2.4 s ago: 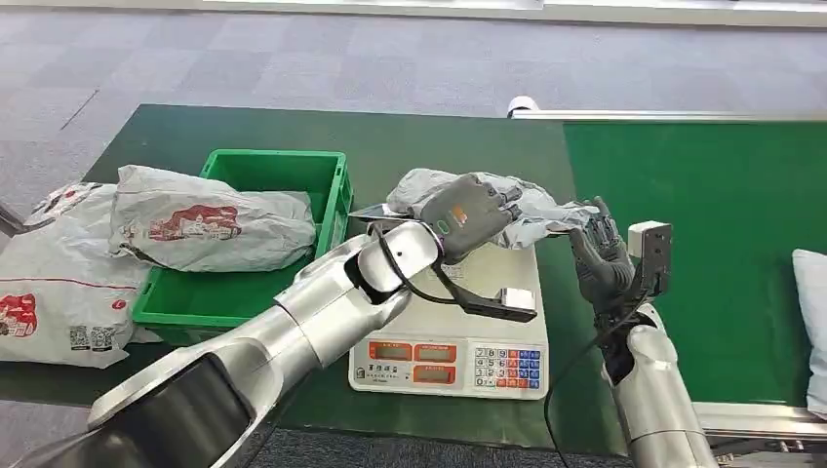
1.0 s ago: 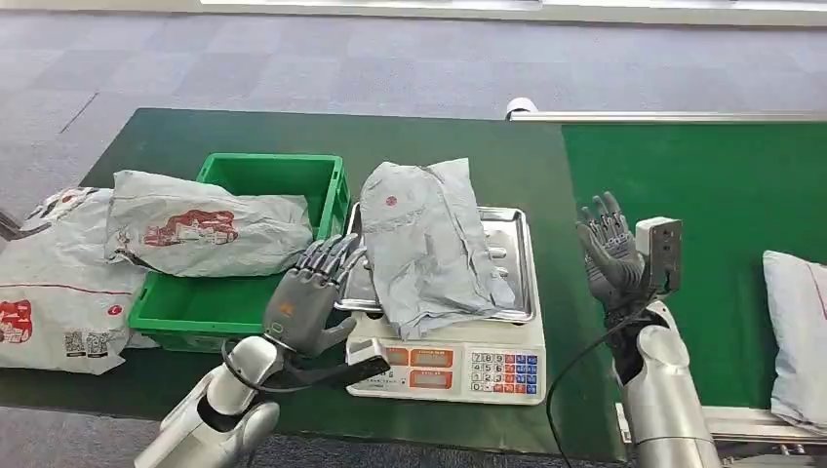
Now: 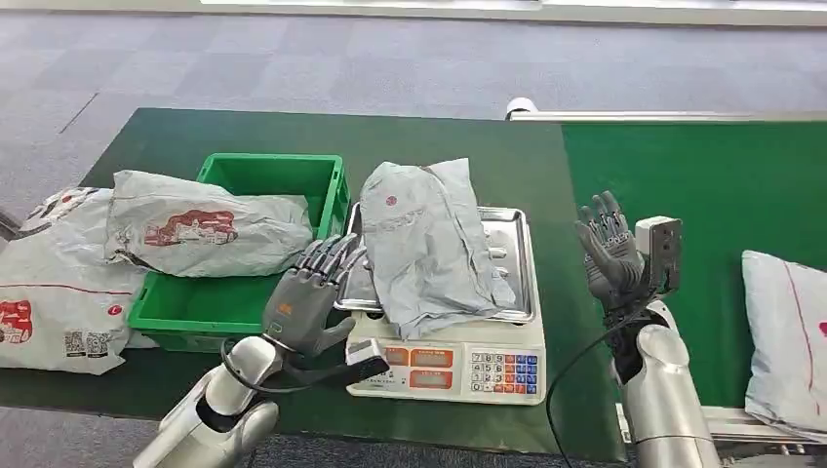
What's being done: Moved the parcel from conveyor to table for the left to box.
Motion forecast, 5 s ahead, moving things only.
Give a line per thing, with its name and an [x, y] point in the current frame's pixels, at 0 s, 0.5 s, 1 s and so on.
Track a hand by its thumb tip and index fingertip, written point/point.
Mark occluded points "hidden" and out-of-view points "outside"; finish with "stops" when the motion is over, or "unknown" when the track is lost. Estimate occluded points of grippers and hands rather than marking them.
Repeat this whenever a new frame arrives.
plump white parcel with red logo and stripe: [805, 341] [794, 342] [783, 342] [772, 343] [762, 343] [751, 343] [739, 343] [726, 343] [714, 343] [702, 344] [690, 344]

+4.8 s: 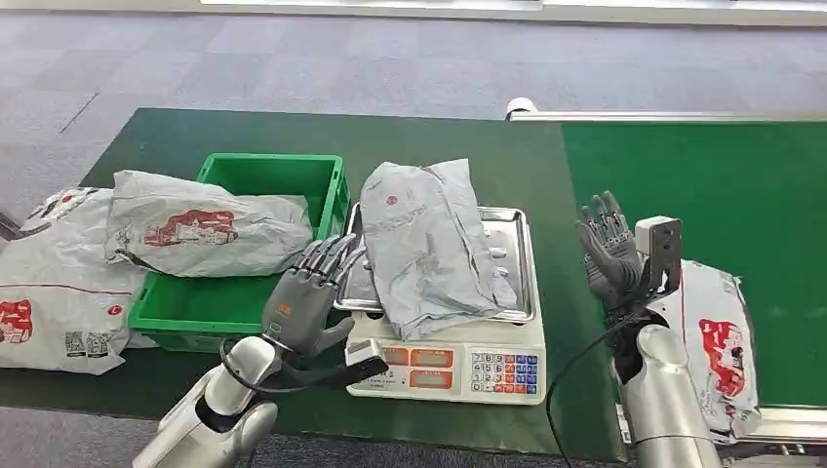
plump white parcel with red logo and stripe: [695, 344] [683, 344] [671, 344] [663, 344] [660, 343] stops
left robot hand: [353, 319]/[367, 247] [353, 319]/[367, 247] [353, 319]/[367, 247] [365, 307]/[379, 235] [394, 276]/[409, 204] [423, 246]/[438, 173] [435, 228]/[452, 160] [423, 230]/[441, 170] [423, 243]/[447, 192] [434, 265]/[468, 229] [439, 278]/[473, 249]
right robot hand: [578, 222]/[607, 191] [578, 222]/[607, 191] [578, 222]/[607, 191] [572, 230]/[601, 198] [557, 248]/[586, 215] [541, 267]/[571, 233] [535, 274]/[565, 239] [541, 262]/[571, 227] [546, 228]/[576, 192] [539, 189]/[568, 149] [522, 180]/[548, 137]

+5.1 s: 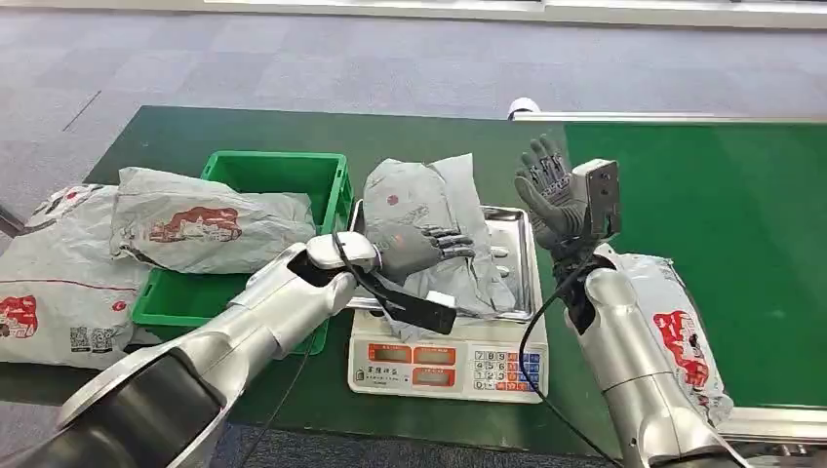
crumpled grey mailer parcel: [432, 244] [426, 238] [415, 226] [388, 201] [323, 187] [227, 182] [184, 207] [212, 224] stops
green plastic crate: [243, 251] [243, 251] [243, 251] [243, 251] [232, 250] [204, 247] [193, 247] stops
wrinkled white parcel with red logo: [209, 224] [209, 224] [209, 224] [208, 224] [184, 228] [125, 235] [97, 243] [103, 242] stops
large white parcel with QR codes: [62, 282] [62, 282] [62, 282] [62, 282] [49, 289] [18, 306] [5, 318] stops
left robot hand: [439, 281]/[474, 253] [441, 278]/[457, 264] [433, 252]/[450, 234] [393, 200]/[408, 174] [311, 184]/[315, 155] [209, 194]/[198, 162] [165, 216]/[149, 186] [191, 226]/[178, 181] [270, 215]/[231, 147] [323, 199]/[293, 133] [351, 208]/[330, 153]
right robot hand: [518, 178]/[544, 134] [514, 180]/[541, 137] [510, 188]/[537, 146] [507, 204]/[534, 161] [510, 213]/[537, 170] [521, 215]/[549, 173] [525, 221]/[553, 180] [539, 239]/[565, 198] [517, 221]/[543, 181] [504, 204]/[521, 171] [556, 228]/[584, 194]

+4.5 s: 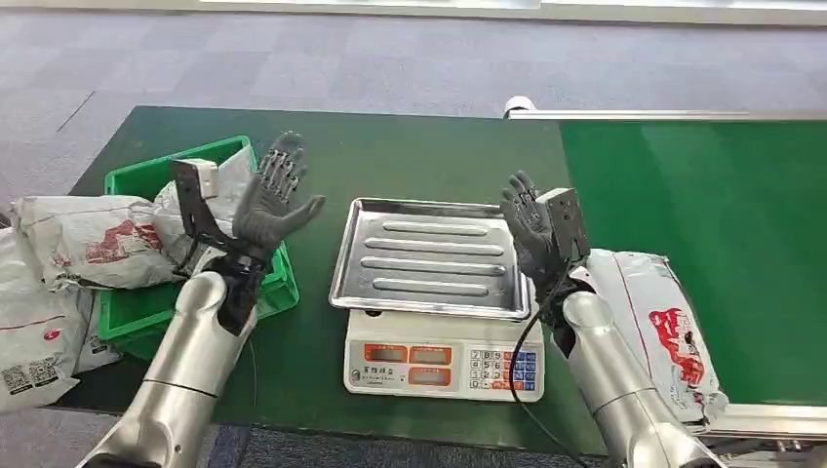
plump white parcel with red logo and stripe: [653, 340] [653, 340] [653, 340] [653, 341] [653, 343] [652, 348] [651, 354] [653, 357] [641, 284] [635, 223] [575, 226]
left robot hand: [323, 199]/[293, 133] [351, 208]/[330, 153] [379, 218]/[367, 172] [392, 229]/[372, 174] [401, 240]/[368, 171] [404, 240]/[373, 169] [407, 239]/[379, 168] [406, 240]/[376, 168] [393, 253]/[360, 180] [391, 253]/[358, 180] [389, 246]/[354, 174]
right robot hand: [504, 204]/[521, 171] [556, 228]/[584, 194] [607, 251]/[646, 218] [619, 272]/[660, 244] [620, 292]/[662, 271] [620, 304]/[656, 290] [620, 317]/[650, 309] [623, 321]/[651, 313] [637, 252]/[662, 235] [649, 196]/[675, 177] [582, 199]/[608, 178]

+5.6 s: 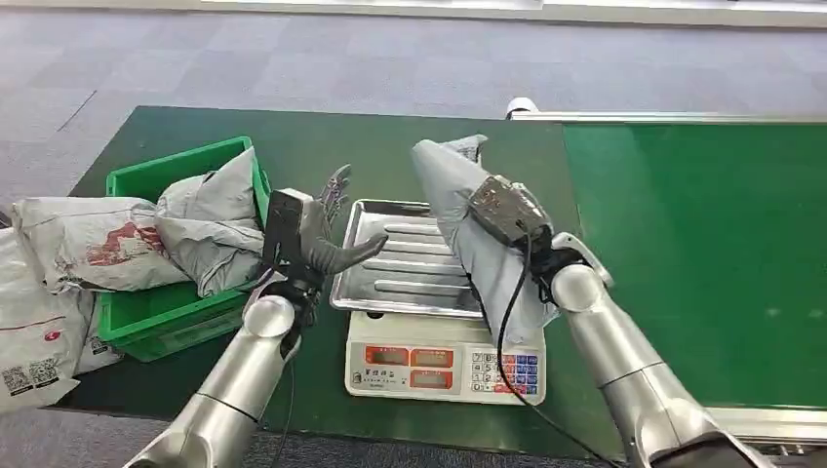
plump white parcel with red logo and stripe: [488, 235] [462, 258] [461, 270] [462, 270] [464, 270] [471, 272] [481, 275] [481, 284] [477, 284] [464, 219] [394, 152]
left robot hand: [388, 235]/[349, 165] [388, 228]/[349, 158] [380, 231]/[339, 160] [376, 227]/[355, 159] [373, 223]/[371, 157] [402, 242]/[420, 195] [439, 268]/[476, 243] [442, 265]/[463, 252] [445, 254]/[466, 241] [425, 186]/[442, 167] [349, 137]/[360, 113]
right robot hand: [481, 207]/[509, 182] [445, 219]/[470, 190] [455, 231]/[486, 175] [502, 213]/[524, 162] [549, 195]/[562, 150] [552, 205]/[565, 162] [544, 222]/[558, 181] [537, 234]/[552, 192] [536, 241]/[550, 199] [557, 249]/[572, 211] [569, 249]/[584, 214]

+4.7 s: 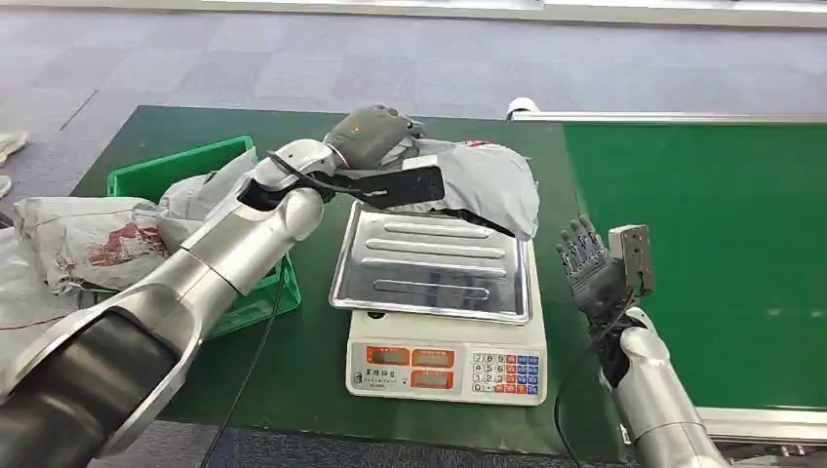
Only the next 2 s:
plump white parcel with red logo and stripe: [452, 181] [355, 133] [308, 143] [261, 152] [213, 162]
left robot hand: [408, 153]/[424, 131] [310, 127]/[318, 101] [275, 148]/[271, 115] [239, 169]/[224, 129] [204, 190]/[177, 143]
right robot hand: [569, 251]/[584, 216] [569, 248]/[584, 213] [573, 261]/[590, 226] [577, 274]/[596, 238] [581, 287]/[602, 251]

